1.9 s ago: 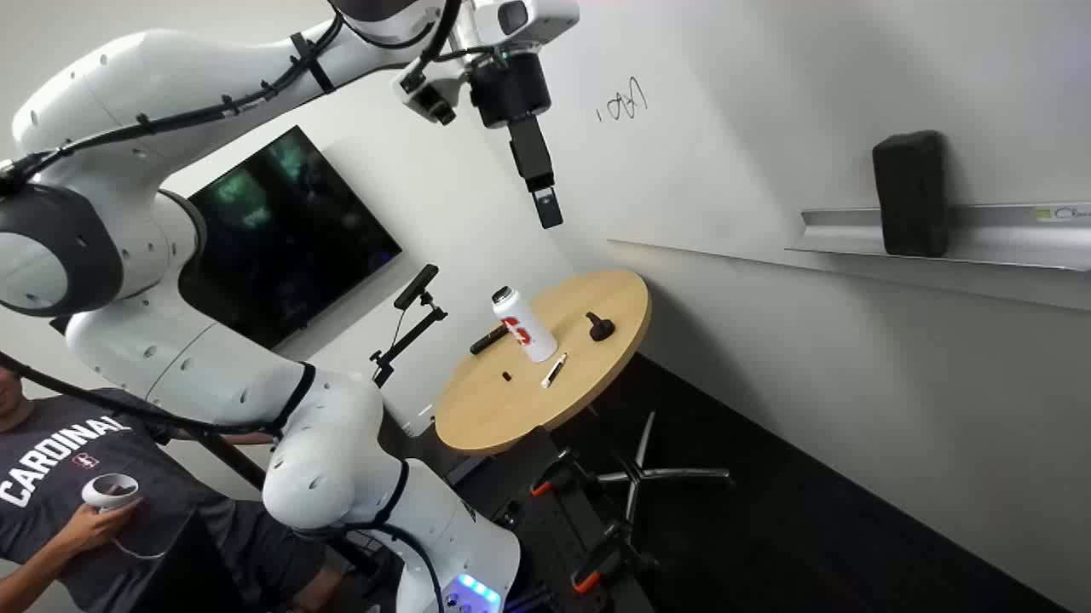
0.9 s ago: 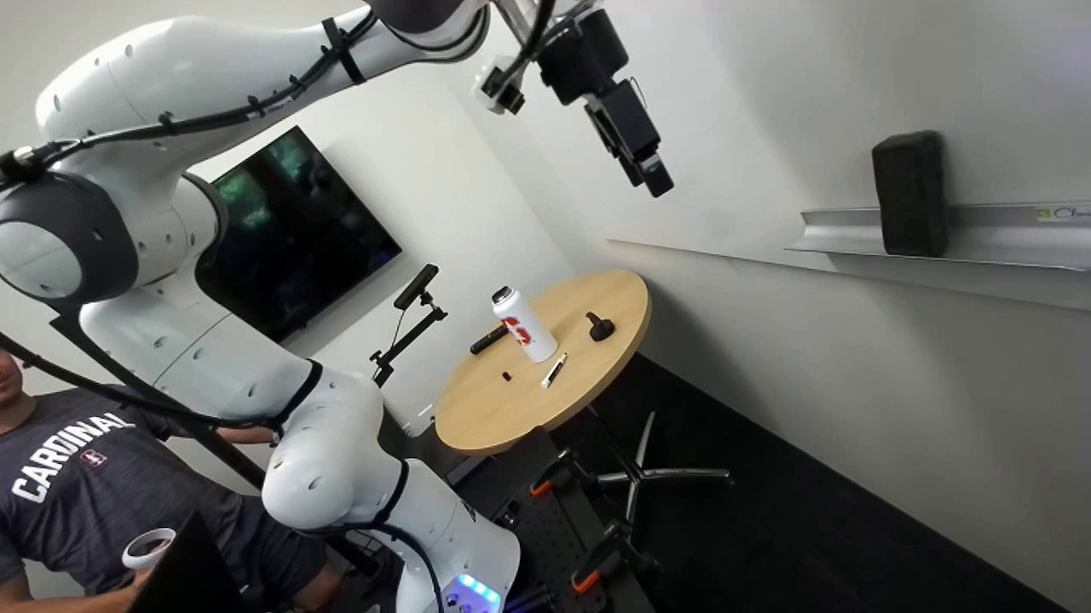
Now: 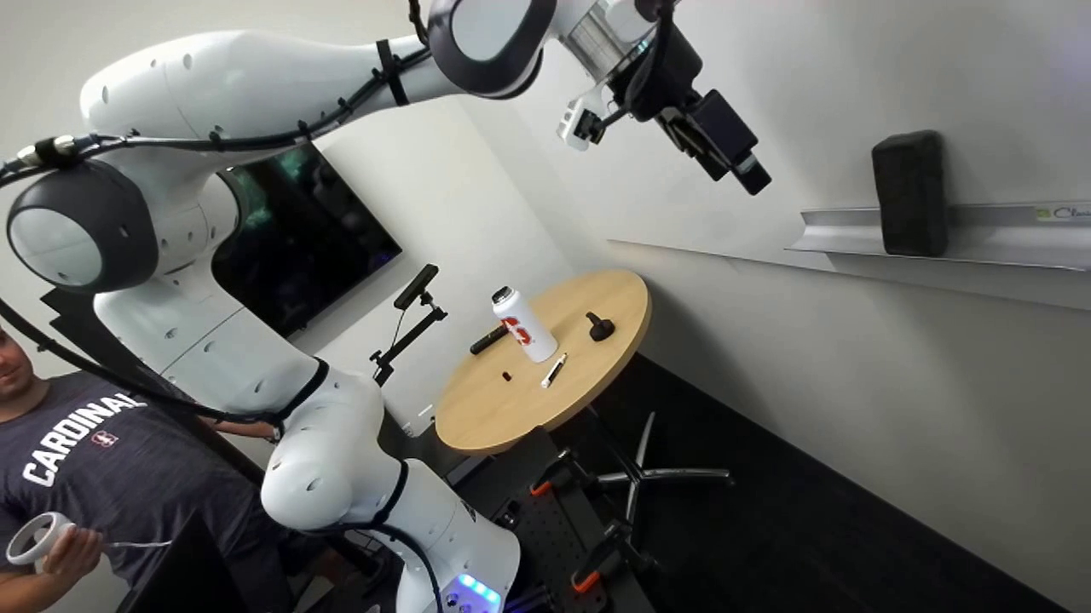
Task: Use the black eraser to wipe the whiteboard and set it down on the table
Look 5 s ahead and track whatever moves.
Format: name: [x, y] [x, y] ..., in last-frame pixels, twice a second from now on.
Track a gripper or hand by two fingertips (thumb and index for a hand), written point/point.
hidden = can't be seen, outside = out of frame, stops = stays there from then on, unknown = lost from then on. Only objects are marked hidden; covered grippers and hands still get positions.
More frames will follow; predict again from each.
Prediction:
white VR controller: [41, 545] [39, 564] [57, 530] [59, 531] [63, 548] [75, 552] [74, 553] [74, 548] [78, 540] [84, 536] [84, 533]
human hand on the left: [48, 538]/[77, 530] [43, 560]/[75, 549] [58, 527]/[88, 519] [62, 527]/[91, 521] [67, 543]/[99, 537] [78, 548]/[113, 541] [76, 549]/[112, 543] [77, 544]/[112, 537] [82, 535]/[118, 528] [87, 531]/[120, 524] [88, 527]/[120, 521]
gripper: [766, 184]/[727, 174] [821, 190]/[768, 179] [825, 222]/[770, 209] [856, 211]/[800, 203] [886, 201]/[822, 200] [924, 193]/[849, 199] [962, 215]/[879, 218] [969, 218]/[881, 220] [950, 230]/[864, 228] [940, 226]/[857, 225] [920, 225]/[870, 226]

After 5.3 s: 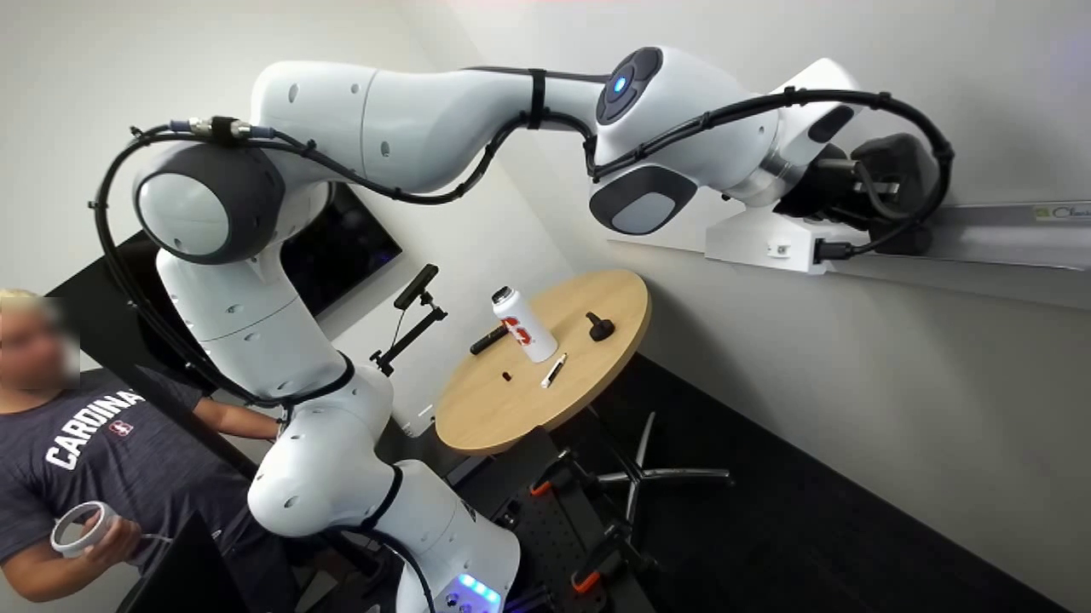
black eraser: [893, 194] [870, 183] [805, 160] [775, 149] [745, 138] [708, 126] [661, 114] [640, 109] [632, 102] [629, 96] [628, 90]
white VR controller: [84, 531] [43, 493] [39, 444] [64, 438] [88, 432] [113, 423] [102, 470] [105, 503] [143, 473] stops
human hand on the left: [87, 524]/[119, 519] [46, 486]/[81, 480] [43, 438]/[77, 434] [61, 435]/[91, 436] [79, 432]/[105, 438] [101, 423]/[125, 430] [90, 471]/[109, 478] [88, 507]/[99, 523] [126, 478]/[138, 491] stops
gripper: [919, 225]/[874, 225] [911, 210]/[866, 214] [830, 182]/[791, 194] [800, 187]/[765, 198] [792, 188]/[758, 197] [726, 142]/[702, 155] [661, 121]/[645, 138] [659, 120]/[643, 136] [639, 115]/[624, 127] [644, 110]/[629, 120] [641, 107]/[626, 116]

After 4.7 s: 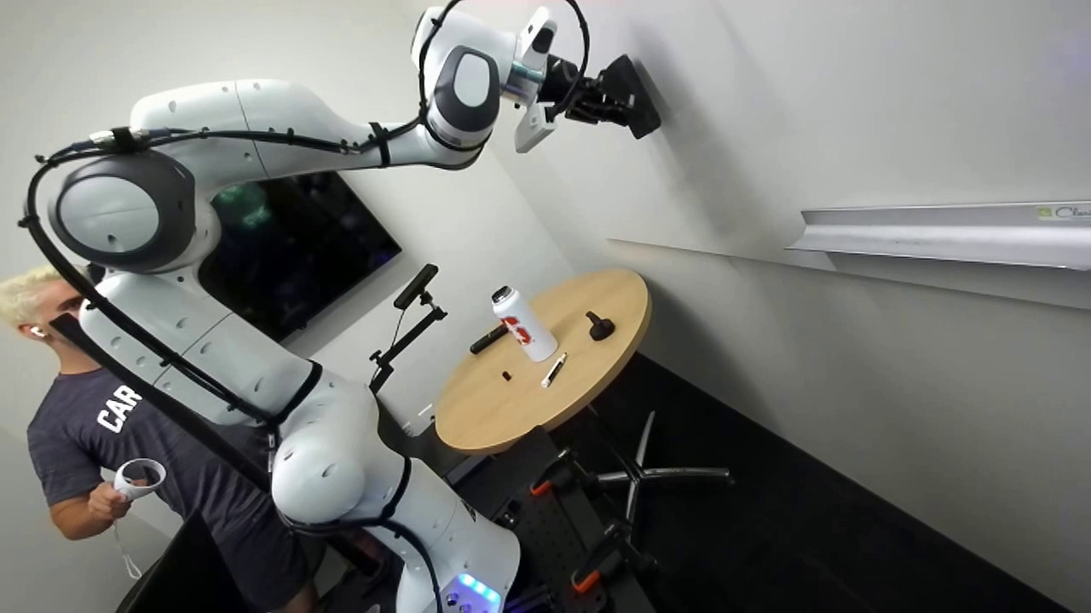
black eraser: [629, 97] [627, 86] [619, 86] [611, 88] [600, 97] [592, 108] [590, 111] [594, 109] [607, 103] [624, 97] [628, 97]
white VR controller: [135, 482] [151, 468] [168, 449] [185, 431] [199, 415] [205, 412] [198, 431] [178, 457] [165, 479] [165, 490] [131, 472]
human hand on the left: [118, 489]/[130, 502] [135, 473]/[146, 490] [152, 454]/[163, 469] [169, 436]/[180, 449] [186, 418]/[200, 427] [191, 418]/[204, 426] [180, 437]/[188, 449] [162, 460]/[173, 473] [147, 483]/[158, 498] [147, 492]/[158, 509] [112, 476]/[129, 488]
gripper: [644, 110]/[628, 120] [640, 101]/[625, 110] [641, 94]/[626, 102] [627, 97]/[612, 105] [612, 110]/[597, 118] [602, 120]/[588, 128] [600, 121]/[586, 130] [603, 120]/[589, 128] [617, 117]/[603, 123] [636, 112]/[621, 118] [641, 111]/[627, 117]

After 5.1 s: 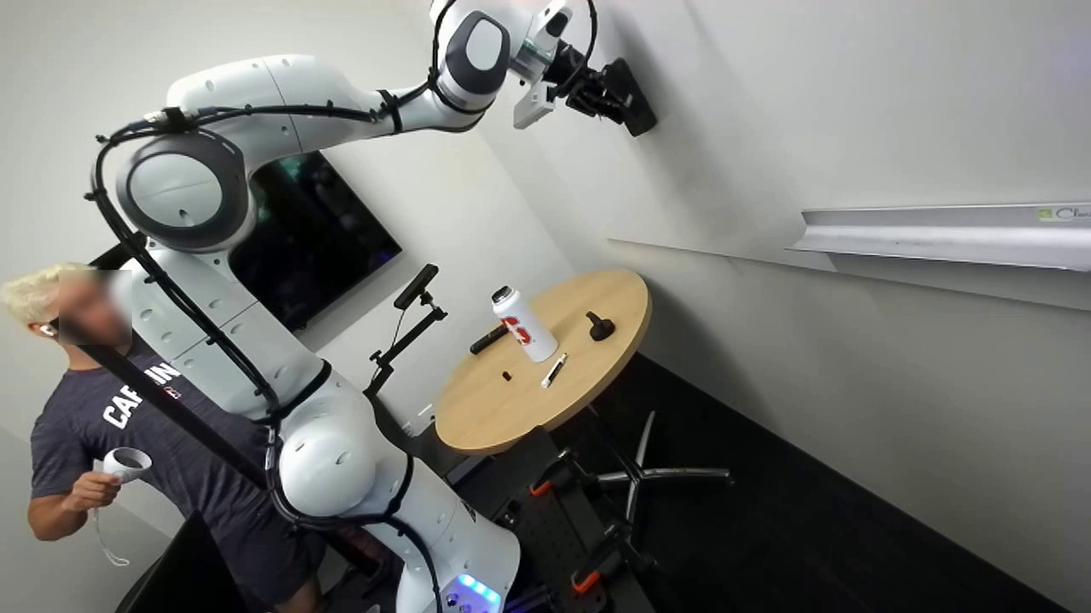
black eraser: [629, 97] [585, 147] [544, 189] [530, 221] [516, 252] [505, 278] [506, 290] [515, 322] [539, 346] [543, 358] [549, 366]
white VR controller: [121, 467] [118, 462] [77, 468] [86, 471] [95, 473] [111, 479] [149, 498] [174, 519] [184, 526] [193, 533] [193, 541]
human hand on the left: [102, 472]/[121, 482] [100, 469]/[123, 478] [63, 477]/[84, 489] [72, 480]/[92, 492] [80, 483]/[101, 495] [95, 487]/[113, 499] [131, 500]/[142, 514] [157, 519]/[165, 534] [164, 528]/[174, 538] [169, 532]/[177, 542] [169, 538]/[176, 548]
gripper: [638, 112]/[623, 119] [596, 161]/[578, 168] [552, 205]/[534, 207] [550, 214]/[532, 216] [519, 268]/[506, 265] [506, 290]/[494, 285] [504, 301]/[493, 295] [512, 335]/[502, 328] [536, 357]/[527, 349] [539, 369]/[530, 361] [545, 377]/[538, 368]

